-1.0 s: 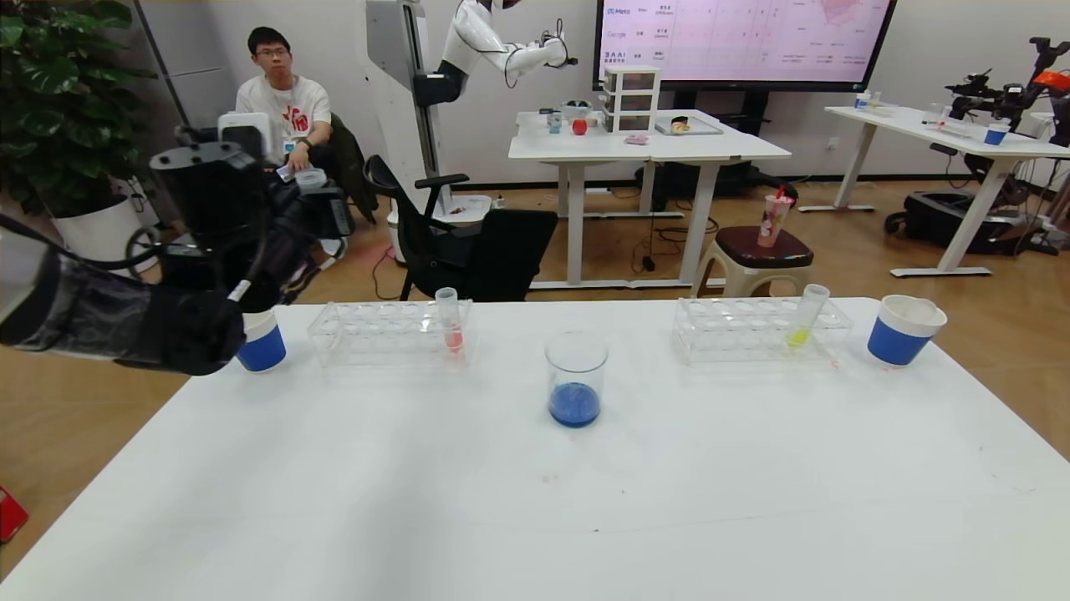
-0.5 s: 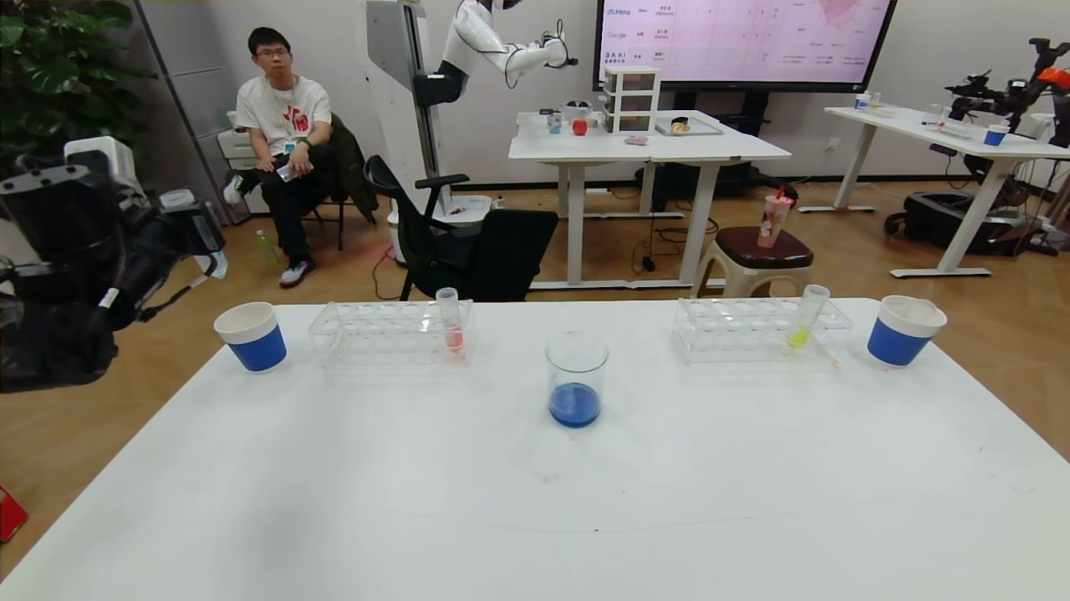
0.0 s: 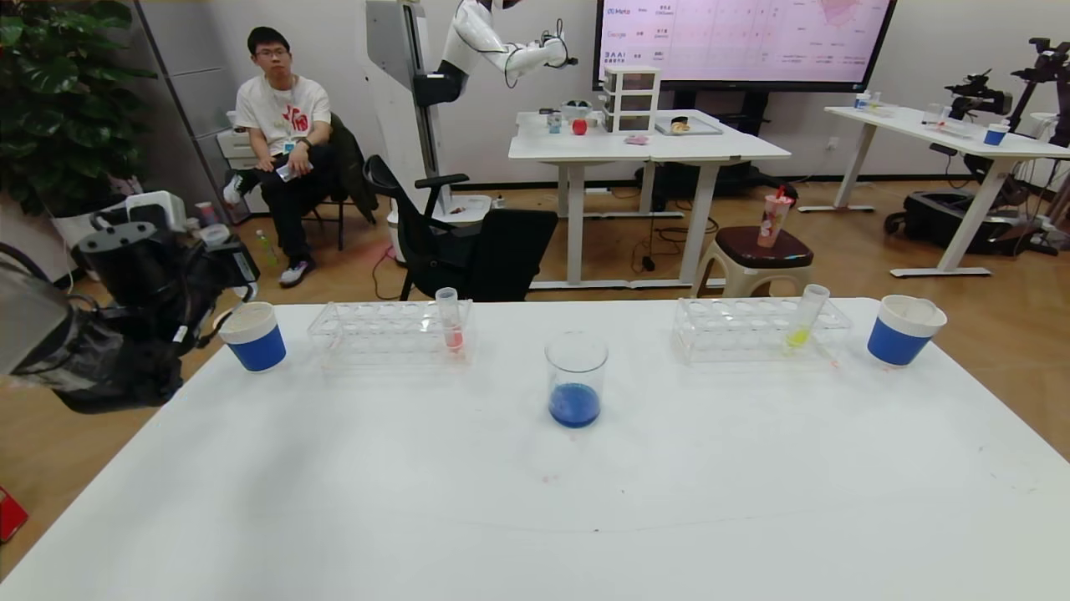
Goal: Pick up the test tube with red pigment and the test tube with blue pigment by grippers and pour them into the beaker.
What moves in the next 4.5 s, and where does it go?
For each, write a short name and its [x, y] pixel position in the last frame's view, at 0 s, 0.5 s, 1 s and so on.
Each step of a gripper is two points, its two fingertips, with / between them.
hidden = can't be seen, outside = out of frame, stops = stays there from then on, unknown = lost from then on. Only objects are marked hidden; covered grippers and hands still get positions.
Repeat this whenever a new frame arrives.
empty clear test tube: [231, 265] [246, 293] [254, 312] [260, 328] hidden [261, 331] stops
robot's left gripper: [219, 246]/[238, 242] [234, 279]/[253, 276] [229, 284]/[256, 279] [208, 282]/[279, 269] [290, 229]/[362, 224] [258, 179]/[349, 187] [21, 205]/[168, 218] outside outside outside

